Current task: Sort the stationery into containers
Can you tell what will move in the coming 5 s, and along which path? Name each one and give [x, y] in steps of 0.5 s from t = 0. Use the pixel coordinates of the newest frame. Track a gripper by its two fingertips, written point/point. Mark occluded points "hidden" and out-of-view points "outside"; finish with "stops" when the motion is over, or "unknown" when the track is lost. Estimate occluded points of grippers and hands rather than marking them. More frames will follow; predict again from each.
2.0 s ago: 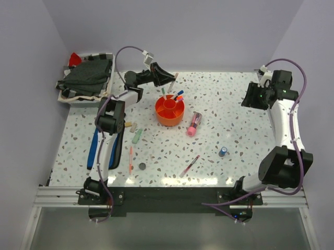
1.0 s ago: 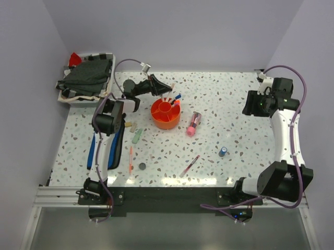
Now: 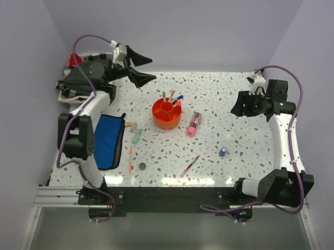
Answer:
pink pen with clear cap: [190, 166] [190, 166] [190, 166] [190, 166] hidden hidden hidden hidden [183, 139] [179, 106] [176, 95]
robot's left gripper: [152, 60]/[156, 75] [121, 90]/[135, 101] [115, 112]/[130, 121] [107, 107]/[124, 114] [104, 107]/[121, 113] [102, 108]/[120, 114] [104, 112]/[121, 118] [104, 112]/[121, 119] [110, 108]/[126, 116] [115, 95]/[129, 105] [119, 101]/[132, 110]
robot's right gripper: [231, 111]/[240, 110] [198, 111]/[202, 101] [190, 151]/[185, 141] [188, 165]/[181, 157] [188, 170]/[183, 164] [187, 172]/[183, 167] [187, 173]/[183, 167] [183, 170]/[183, 169] [171, 133]/[171, 133] [173, 99]/[173, 99] [173, 90]/[173, 90]

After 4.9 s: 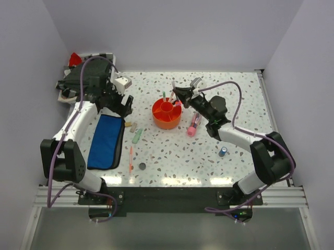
pink pen with clear cap: [176, 94] [175, 102] [174, 109] [174, 114] [174, 118] stops
robot's left gripper: [118, 102]/[131, 112] [120, 96]/[133, 105] [121, 93]/[134, 102] [119, 89]/[133, 98] [120, 112]/[130, 121] [130, 125]/[138, 130] [135, 129]/[141, 133] [140, 129]/[141, 130] [146, 108]/[149, 111] [127, 123]/[131, 131] [125, 121]/[134, 132]
robot's right gripper: [173, 89]/[174, 88] [170, 93]/[170, 93] [171, 107]/[172, 106] [172, 99]/[176, 95] [182, 95]/[187, 90] [191, 102]/[203, 95] [197, 106]/[210, 100] [198, 108]/[210, 103] [197, 109]/[208, 102] stops

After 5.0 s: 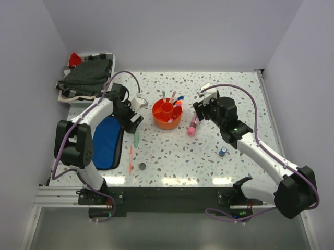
small yellow eraser: hidden [128, 124] hidden hidden [148, 93] [153, 96] [160, 100] hidden hidden hidden hidden
robot's left gripper: [125, 121]/[134, 132] [127, 116]/[133, 123] [125, 121]/[128, 126] [128, 125]/[129, 127] [135, 99]/[136, 100] [156, 99]/[156, 101] [159, 102]/[160, 105] [157, 102]/[159, 105] [156, 96]/[158, 101] [129, 106]/[139, 117] [116, 109]/[131, 117]

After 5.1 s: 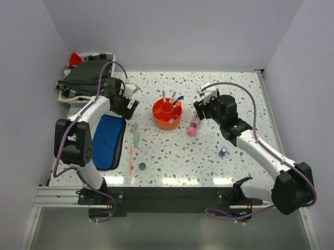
beige eraser: [134, 128] [134, 128] [134, 128] [134, 127] [137, 122] [152, 105] hidden hidden hidden hidden hidden
robot's left gripper: [117, 109]/[131, 117] [125, 111]/[137, 120] [131, 119]/[138, 124] [134, 123]/[138, 126] [141, 113]/[141, 114] [158, 94]/[158, 95] [159, 95]/[162, 98] [145, 92]/[151, 98] [129, 136]/[137, 141] [131, 135]/[140, 139] [129, 129]/[136, 135]
robot's right gripper: [196, 107]/[208, 99] [196, 109]/[207, 101] [197, 113]/[208, 106] stops

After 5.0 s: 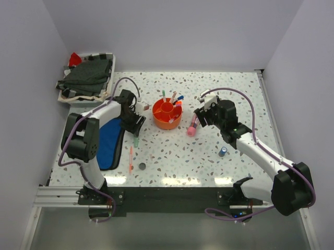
pale green highlighter: [136, 139] [136, 139] [138, 140] [139, 140] hidden hidden hidden hidden [163, 94] [163, 94] [162, 99]
robot's left gripper: [129, 130]/[138, 136] [131, 135]/[131, 135] [138, 144]/[138, 144] [139, 135]/[138, 142] [140, 134]/[135, 142] [145, 138]/[141, 143] [144, 139]/[141, 143] [155, 119]/[153, 123] [166, 92]/[166, 97] [165, 89]/[166, 93] [165, 95]/[166, 98]
robot's right gripper: [198, 115]/[210, 107] [198, 115]/[210, 107] [199, 115]/[210, 107] [200, 117]/[211, 109] [200, 118]/[211, 110] [207, 118]/[218, 111] [207, 118]/[218, 111] [206, 116]/[217, 109] stops

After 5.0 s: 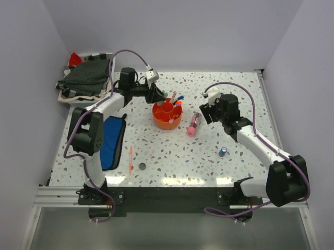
pale green highlighter: [162, 99] [159, 108] [158, 110] [158, 110] [158, 110] [158, 110] [158, 110] [158, 110] [158, 110] [158, 110] hidden
small blue cylinder: [223, 152] [223, 152] [223, 152] [223, 152] hidden [223, 152] [223, 153] [220, 150] [201, 139] [165, 143] [148, 144]
robot's left gripper: [164, 95]/[166, 98] [161, 93]/[164, 100] [142, 72]/[157, 82] [135, 82]/[151, 91] [137, 83]/[152, 92] [138, 88]/[152, 97] [138, 88]/[153, 97] [138, 89]/[153, 98] [112, 96]/[129, 103] [96, 101]/[115, 106] [74, 105]/[95, 103]
robot's right gripper: [205, 113]/[216, 106] [205, 114]/[216, 106] [212, 140]/[221, 127] [220, 159]/[226, 144] [222, 157]/[226, 149] [221, 152]/[224, 146] [221, 153]/[223, 148] [221, 153]/[223, 149] [200, 138]/[200, 133] [163, 144]/[162, 139] [146, 153]/[144, 147]

